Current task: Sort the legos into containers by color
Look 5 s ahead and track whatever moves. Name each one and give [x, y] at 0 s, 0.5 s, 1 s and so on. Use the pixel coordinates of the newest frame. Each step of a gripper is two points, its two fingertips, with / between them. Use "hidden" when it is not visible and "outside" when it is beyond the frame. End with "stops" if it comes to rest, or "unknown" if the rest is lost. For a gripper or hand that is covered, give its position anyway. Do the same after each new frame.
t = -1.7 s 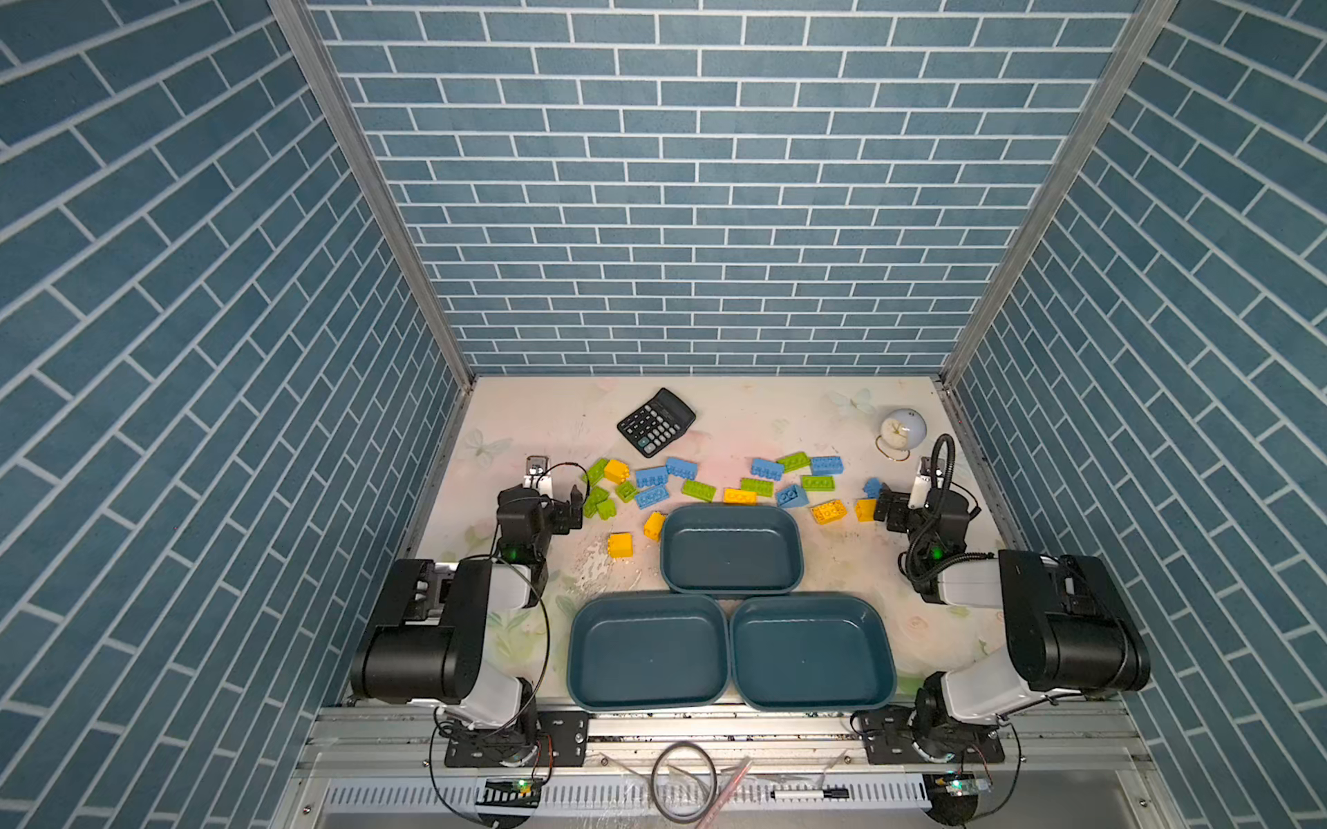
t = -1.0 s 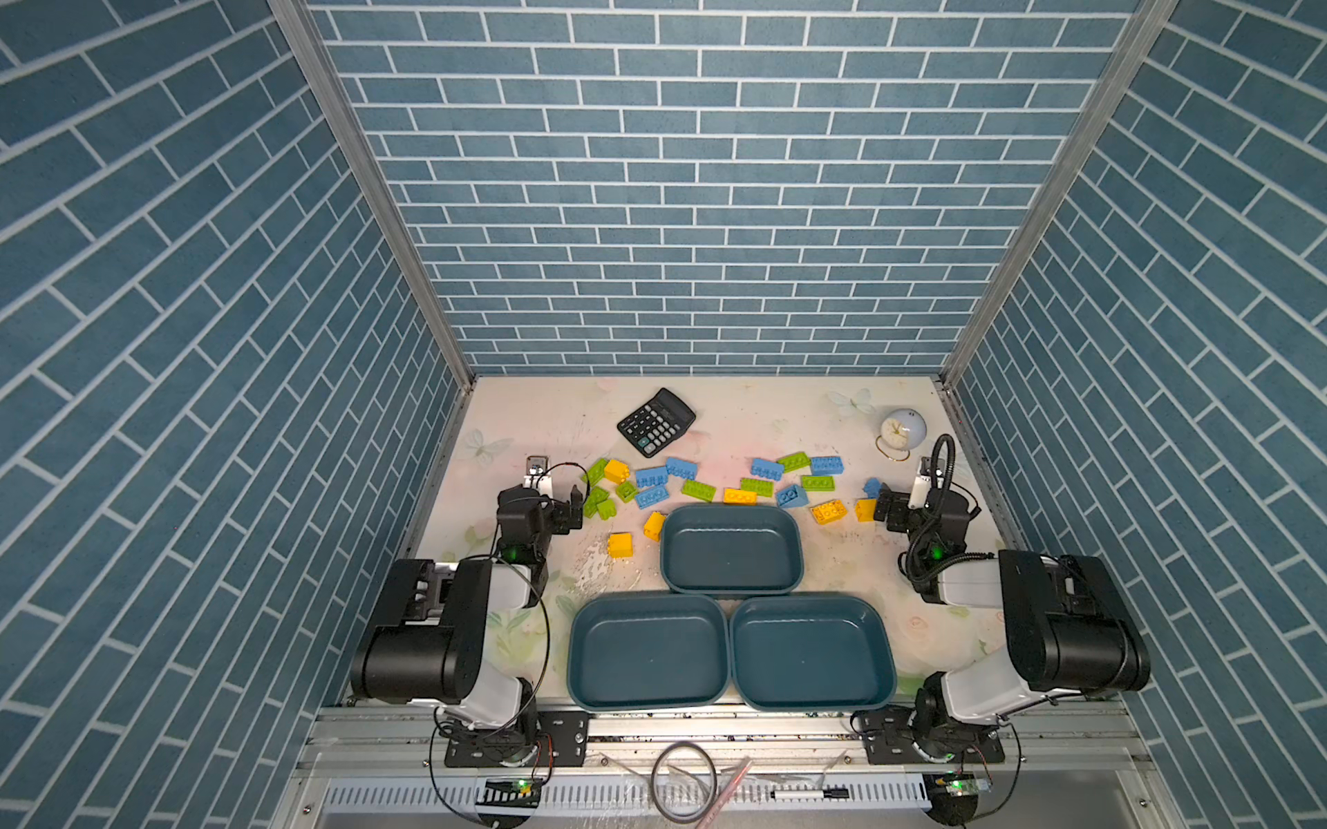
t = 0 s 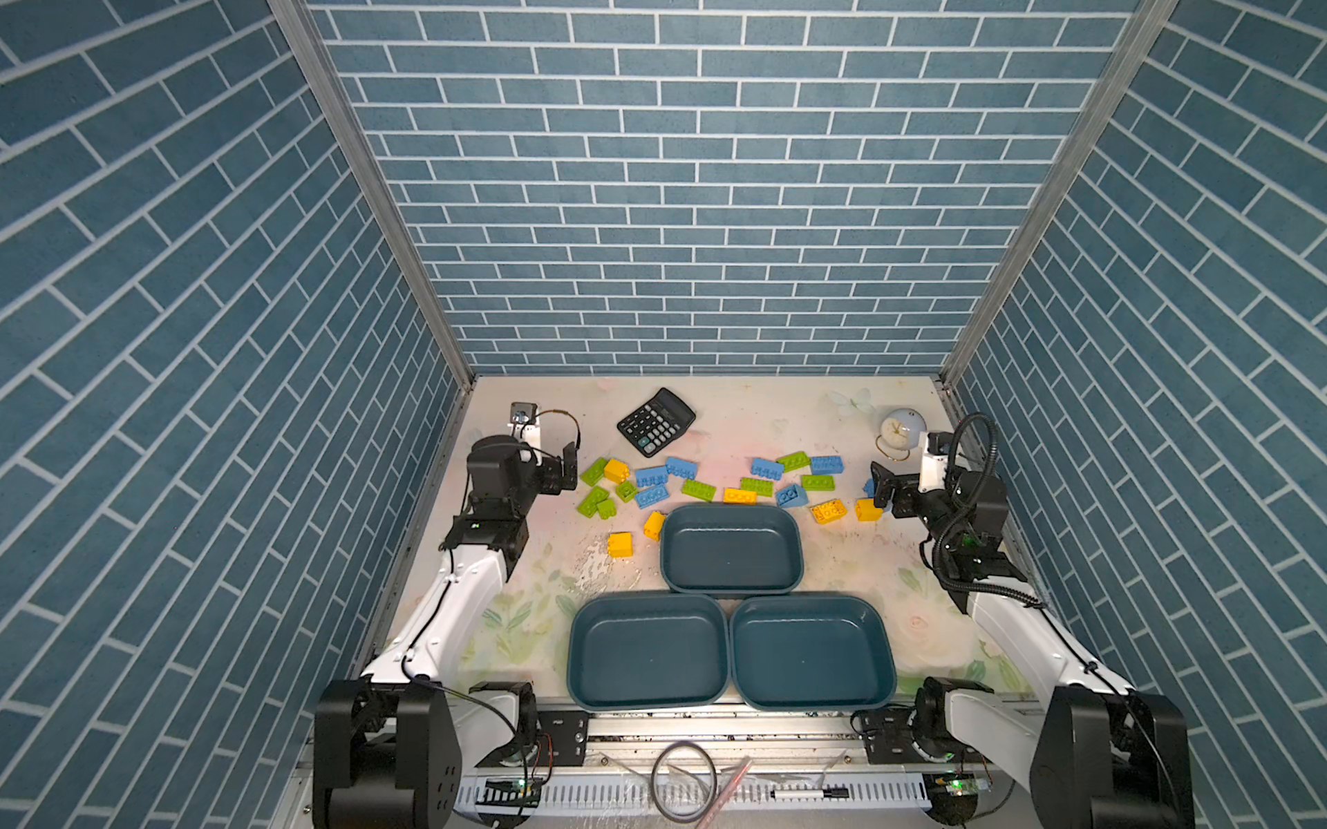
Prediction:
long green lego brick: [597, 470] hidden hidden hidden hidden [585, 489] [600, 567] [607, 642] stops
robot's left gripper: [518, 440]/[572, 444] [554, 468]/[599, 481] [566, 460]/[597, 474] [587, 460]/[608, 472] [592, 464]/[603, 471] [584, 444]/[599, 449] [605, 556]/[623, 556] [595, 627]/[626, 625] [583, 544]/[620, 543] [570, 513]/[600, 521] [576, 494]/[603, 504]
robot's right gripper: [874, 465]/[925, 461] [818, 491]/[855, 472] [788, 509]/[820, 486] [788, 518]/[821, 496] [792, 521]/[826, 501] [787, 515]/[821, 496] [782, 514]/[813, 494] [782, 520]/[812, 498] [783, 523]/[812, 500] [785, 520]/[815, 497] [796, 516]/[827, 496]

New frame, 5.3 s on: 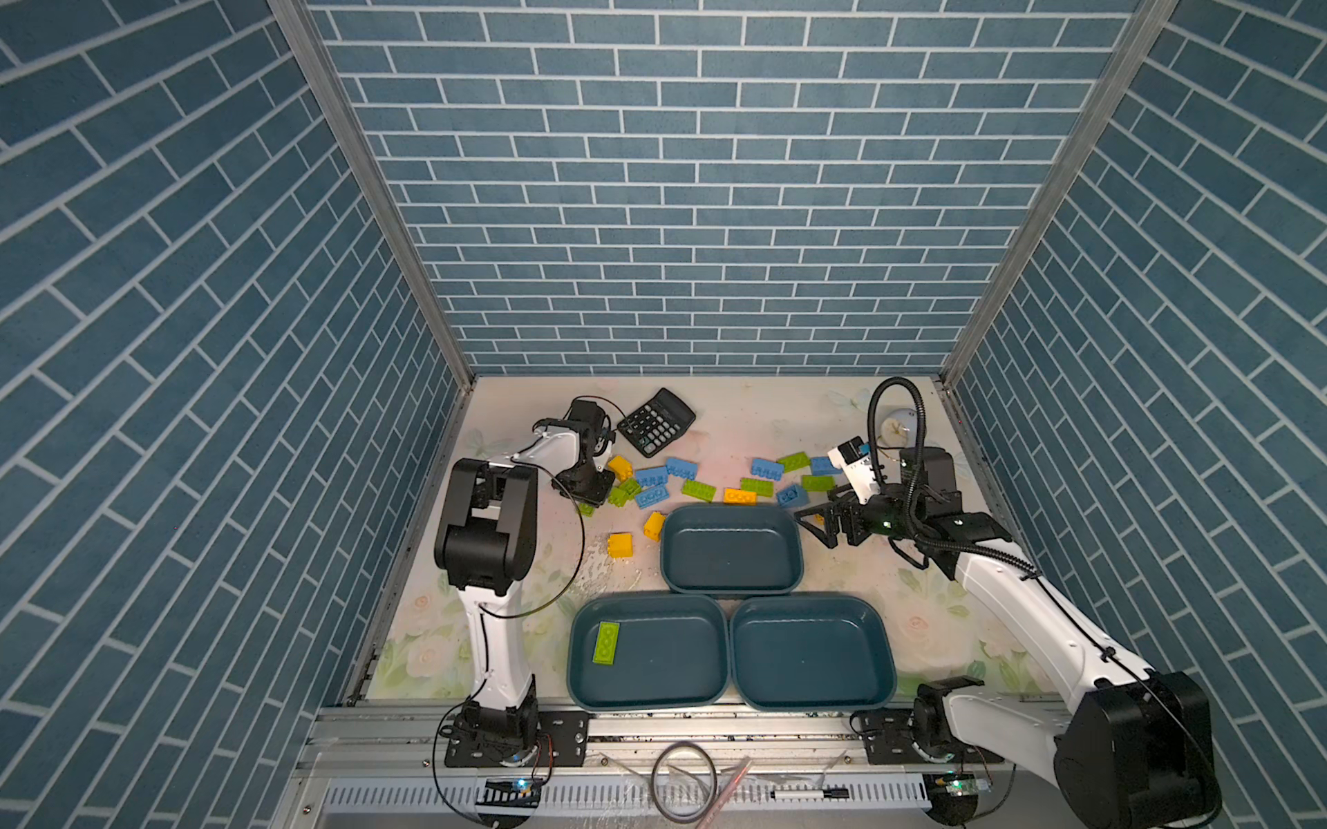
long green lego brick: [593, 499] [593, 506] [622, 598] [633, 640] stops
robot's left gripper: [586, 494]/[600, 499] [585, 494]/[600, 496] [636, 597]/[654, 598] [621, 639]/[645, 637] [616, 583]/[648, 580] [603, 521]/[633, 521] [603, 500]/[631, 503] [599, 494]/[623, 498] [604, 494]/[618, 496] [631, 544]/[647, 545] [649, 624]/[667, 625]

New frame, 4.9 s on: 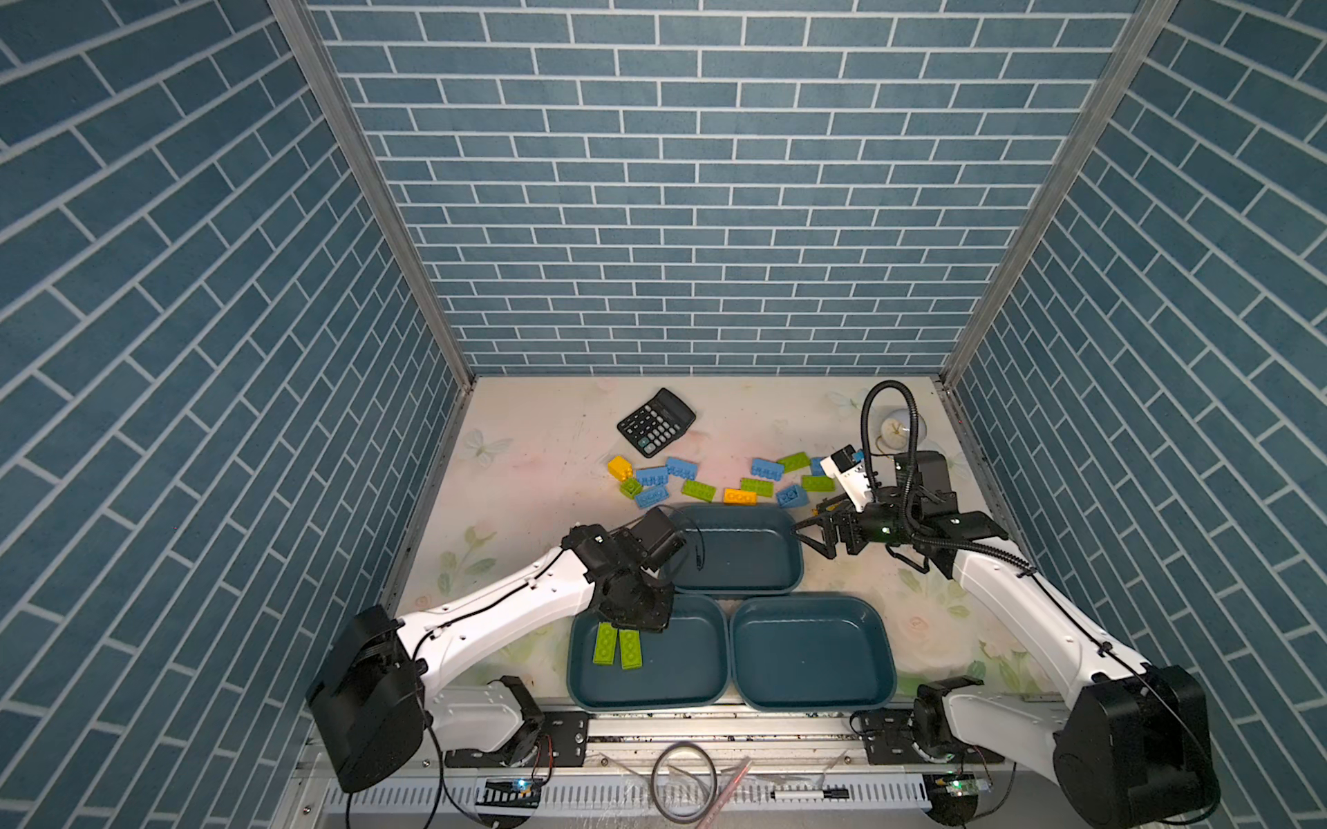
yellow lego brick: hidden hidden [620, 545] [620, 545] hidden hidden hidden [645, 533] [671, 537] [686, 540] [686, 545]
robot's left gripper: [651, 620]/[668, 621] [640, 621]/[669, 621] [620, 545]/[651, 545] [621, 516]/[650, 536] [617, 515]/[632, 544] [618, 532]/[627, 556] [618, 534]/[623, 548] [651, 516]/[659, 530] [687, 534]/[701, 542] [676, 522]/[704, 531] [633, 476]/[667, 482]

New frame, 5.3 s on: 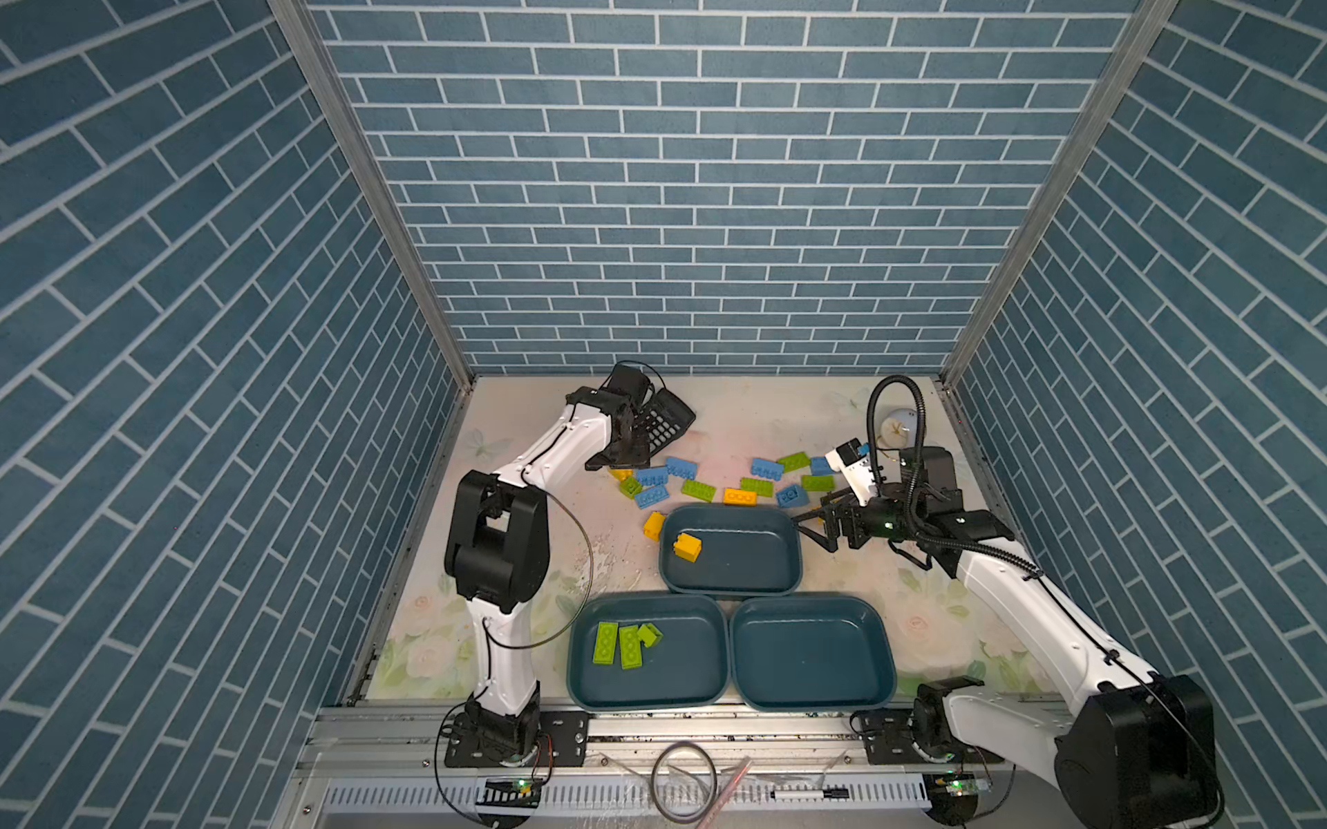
yellow lego brick: [620, 468] [620, 468] [620, 468] [643, 483] [666, 507] [686, 564] stops
robot's left gripper: [607, 459]/[641, 456] [607, 460]/[636, 446] [613, 467]/[630, 457] [616, 453]/[630, 447] [669, 505]/[686, 502] [685, 556]/[702, 555] [678, 553]/[703, 554] [642, 500]/[673, 498] [619, 488]/[649, 482] [623, 489]/[650, 481] [611, 486]/[639, 478]

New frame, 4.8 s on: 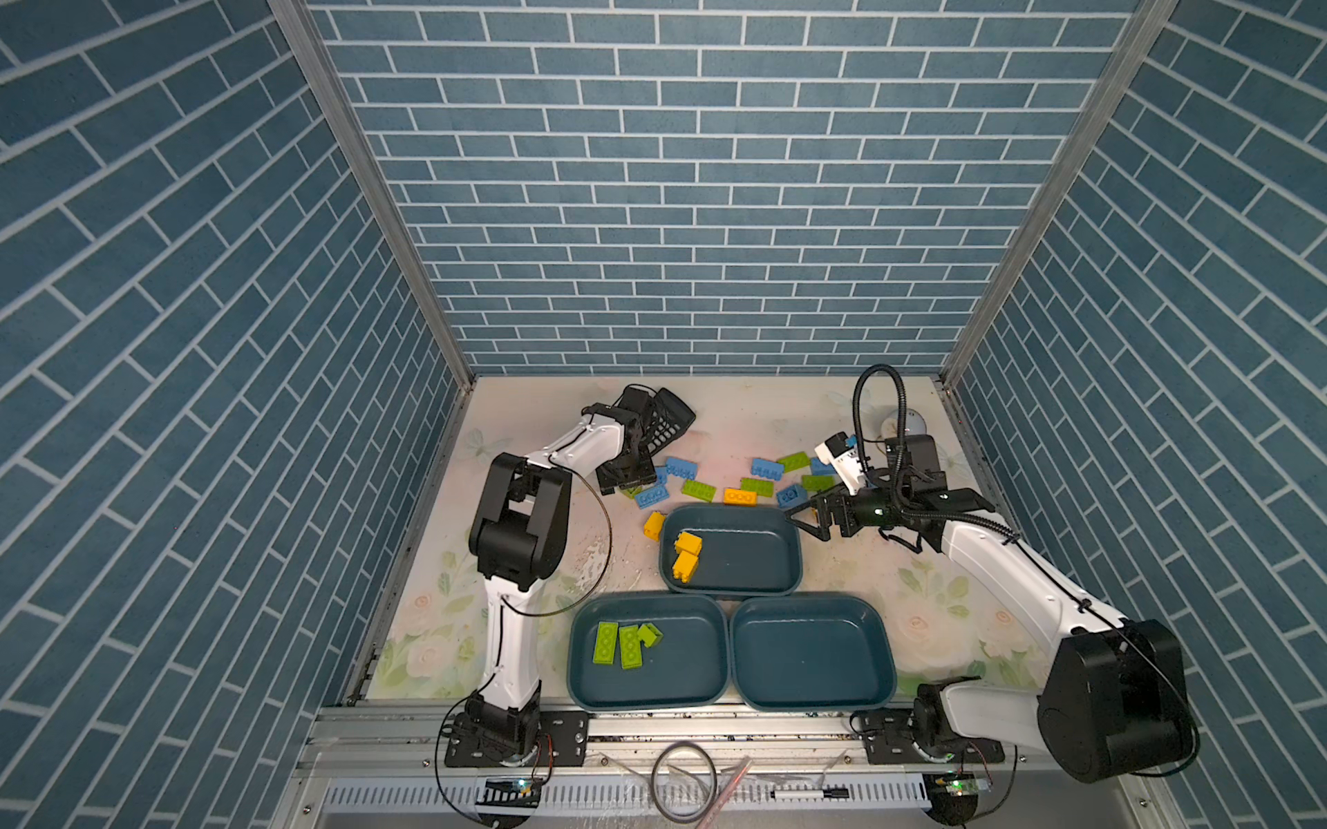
small green lego brick: [630, 487] [626, 489] [626, 489] hidden hidden hidden hidden [597, 657] [596, 674] stops
robot's left gripper: [616, 486]/[644, 478] [612, 488]/[638, 480] [610, 495]/[634, 487] [602, 495]/[623, 489] [602, 489]/[616, 486] [601, 491]/[617, 488] [609, 594]/[627, 591] [598, 658]/[617, 656] [589, 667]/[615, 664] [610, 585]/[647, 582] [617, 497]/[651, 494]
robot's right gripper: [787, 515]/[812, 501] [785, 515]/[810, 501] [785, 514]/[809, 500] [785, 513]/[809, 499] [785, 513]/[809, 499] [782, 513]/[804, 498] [772, 521]/[792, 503] [768, 528]/[788, 511] [766, 530]/[785, 514] [765, 519]/[785, 503] [766, 517]/[788, 502]

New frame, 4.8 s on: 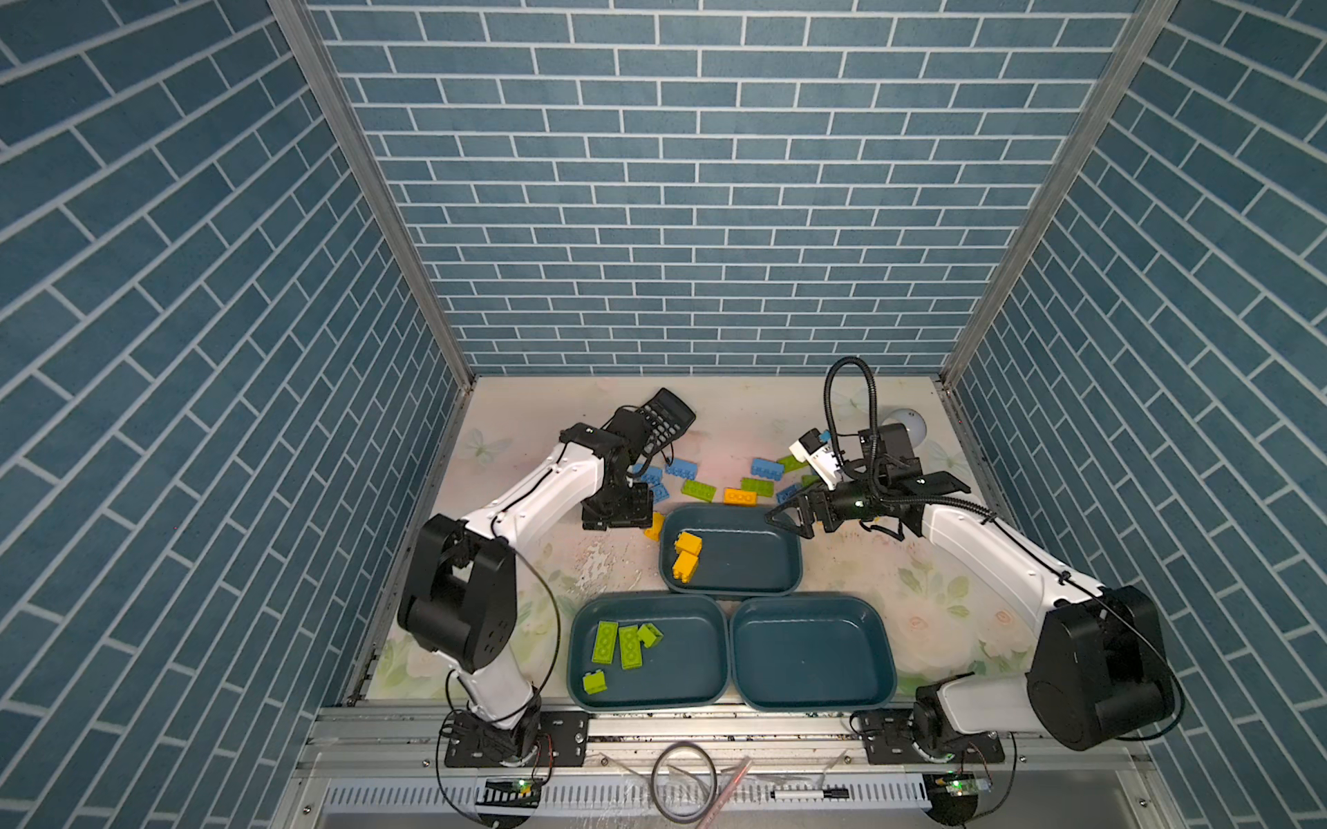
long blue lego brick: [645, 473] [645, 473] [645, 473] [647, 470] [650, 470] [669, 494] [712, 563] [751, 633] [763, 651] stops
robot's left gripper: [612, 524]/[648, 521] [628, 485]/[657, 469] [641, 472]/[657, 449] [645, 470]/[655, 455] [646, 467]/[652, 458] [652, 459]/[662, 451] [723, 574]/[737, 573] [746, 631]/[761, 633] [719, 585]/[755, 587] [646, 478]/[679, 486] [639, 480]/[665, 497]
robot's right gripper: [766, 518]/[787, 502] [767, 516]/[789, 502] [767, 512]/[789, 497] [772, 508]/[795, 495] [774, 507]/[797, 493] [777, 504]/[800, 491] [784, 515]/[807, 504] [788, 526]/[814, 514] [795, 531]/[821, 520] [789, 508]/[814, 498] [787, 507]/[811, 498]

